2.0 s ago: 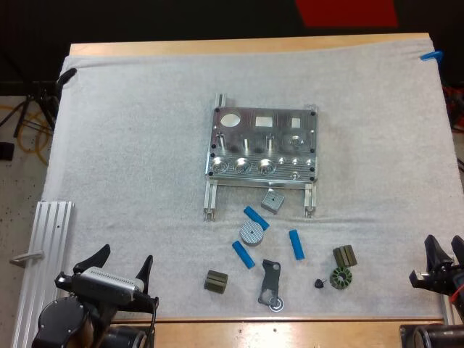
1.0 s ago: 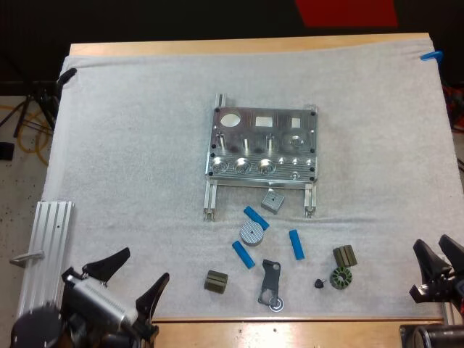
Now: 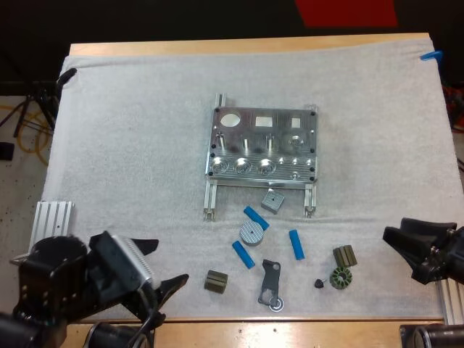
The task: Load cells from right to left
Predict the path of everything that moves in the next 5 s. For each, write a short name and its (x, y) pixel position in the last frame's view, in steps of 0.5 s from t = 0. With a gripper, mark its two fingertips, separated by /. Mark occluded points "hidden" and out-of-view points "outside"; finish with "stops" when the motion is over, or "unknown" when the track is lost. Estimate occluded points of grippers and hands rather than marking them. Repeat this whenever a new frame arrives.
blue cylindrical battery cell: (256, 217) (256, 217) (256, 217) (256, 217) (256, 217) (256, 217) (257, 217) (259, 216) (263, 211) stops
round ridged metal disc: (252, 233) (252, 233) (252, 233) (252, 233) (252, 233) (252, 233) (252, 232) (254, 229) (259, 224) (261, 221) hidden
robot's left gripper: (157, 245)/(186, 273) (173, 234)/(202, 254) (208, 212)/(230, 242) (217, 228)/(248, 239) (221, 239)/(252, 248) (243, 251)/(274, 259) (246, 256)/(277, 260) (253, 253)/(277, 255) (259, 245)/(272, 246) (263, 233)/(263, 233) (246, 233)/(254, 239)
robot's right gripper: (385, 234)/(404, 218) (381, 237)/(398, 221) (381, 237)/(398, 221) (381, 237)/(398, 221) (377, 243)/(393, 224) (377, 243)/(392, 224) (377, 243)/(392, 224) (371, 251)/(385, 231) stops

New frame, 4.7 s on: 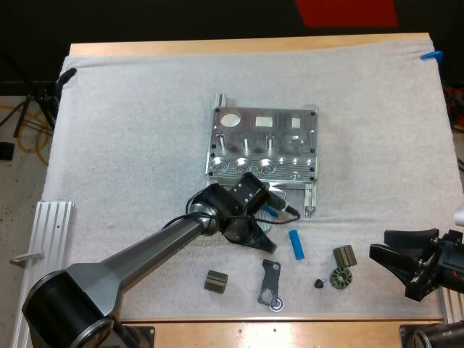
blue cylindrical battery cell: hidden hidden (246, 233) hidden hidden hidden hidden hidden hidden hidden (235, 246)
robot's left gripper: (259, 232)/(259, 232) (231, 225)/(249, 243) (243, 213)/(254, 238) (255, 205)/(252, 233) (251, 205)/(243, 231) (254, 208)/(246, 233) (255, 209)/(248, 234) (253, 215)/(247, 234) (243, 220)/(242, 229) (232, 230)/(233, 241) (234, 235)/(235, 247)

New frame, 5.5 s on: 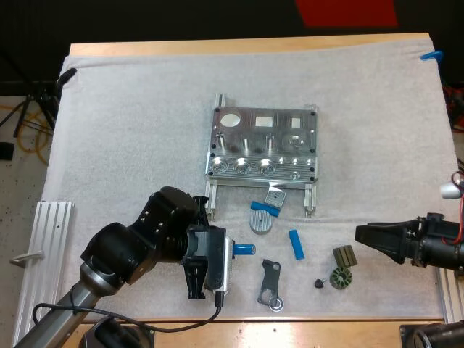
blue cylindrical battery cell: (239, 249) (243, 250) (245, 252) (246, 251) (249, 247) (252, 245) (253, 244) (264, 246) (275, 249) (286, 238) (297, 225)
robot's left gripper: (236, 239)/(237, 251) (242, 240)/(243, 253) (244, 242)/(245, 255) (245, 241)/(246, 254) (249, 237)/(250, 250) (251, 233)/(252, 246) (251, 233)/(253, 246) (243, 230)/(251, 260) (223, 242)/(230, 266) (198, 236)/(210, 260) (165, 226)/(186, 241)
robot's right gripper: (358, 235)/(369, 222) (342, 248)/(353, 234) (282, 256)/(296, 240) (256, 250)/(271, 237) (252, 247)/(267, 234) (249, 245)/(263, 233) (253, 242)/(259, 237) (253, 244)/(259, 237) (268, 253)/(273, 245) (293, 234)/(299, 224) (293, 228)/(300, 217)

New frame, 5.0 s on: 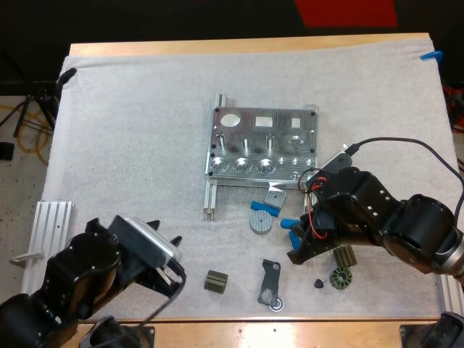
blue cylindrical battery cell: (297, 225) (300, 204) (304, 184) hidden hidden hidden hidden hidden hidden hidden hidden
robot's left gripper: (165, 226)/(186, 241) (154, 222)/(178, 232) (154, 222)/(178, 232) (154, 222)/(178, 233) (154, 222)/(178, 233) (156, 223)/(179, 234) (158, 224)/(181, 235) (159, 222)/(182, 233) (160, 218)/(183, 229) stops
robot's right gripper: (293, 228)/(300, 217) (292, 223)/(298, 213) (302, 195)/(310, 185) (304, 171)/(310, 161) (312, 170)/(315, 159) (314, 143)/(319, 134) (309, 152)/(315, 144) (309, 157)/(315, 148) (307, 158)/(313, 150) (304, 159)/(312, 147) (299, 154)/(311, 138)

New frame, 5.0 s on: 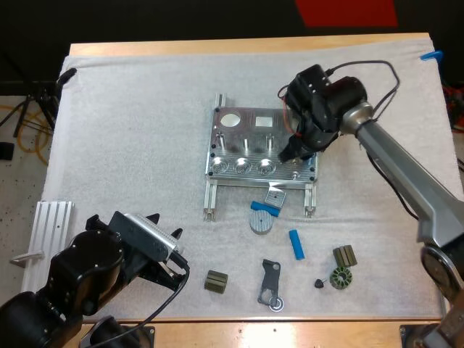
robot's left gripper: (160, 218)/(183, 230) (160, 218)/(183, 230) (160, 218)/(183, 230) (160, 218)/(183, 230) (160, 218)/(183, 230) (163, 220)/(186, 232) (168, 220)/(189, 237) (169, 219)/(188, 240) (179, 217)/(196, 239) (204, 209)/(214, 234) (224, 194)/(231, 229)
robot's right gripper: (299, 154)/(311, 138) (293, 150)/(307, 135) (293, 157)/(308, 143) (291, 158)/(305, 144) (295, 157)/(309, 143) (299, 150)/(314, 135) (320, 161)/(336, 145) (338, 163)/(356, 146) (352, 173)/(373, 156) (372, 193)/(394, 174) (364, 206)/(383, 186)

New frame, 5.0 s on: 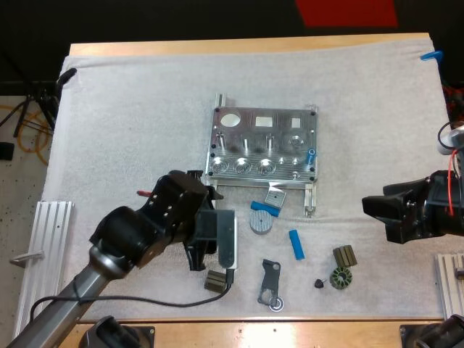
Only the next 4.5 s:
blue cylindrical battery cell: (265, 209) (265, 209) (265, 209) (265, 209) hidden hidden hidden hidden hidden (228, 232)
robot's left gripper: (224, 194)/(231, 229) (239, 184)/(245, 218) (249, 184)/(250, 217) (258, 190)/(255, 218) (262, 187)/(258, 214) (269, 187)/(266, 214) (265, 199)/(264, 209) (250, 201)/(251, 211) (231, 213)/(233, 223) (220, 226)/(224, 239)
robot's right gripper: (364, 206)/(383, 186) (356, 221)/(374, 203) (349, 251)/(364, 229) (347, 254)/(362, 231) (347, 254)/(362, 231) (348, 253)/(363, 230) (348, 252)/(364, 230) (350, 250)/(366, 227) (350, 250)/(366, 227) (338, 246)/(353, 224)

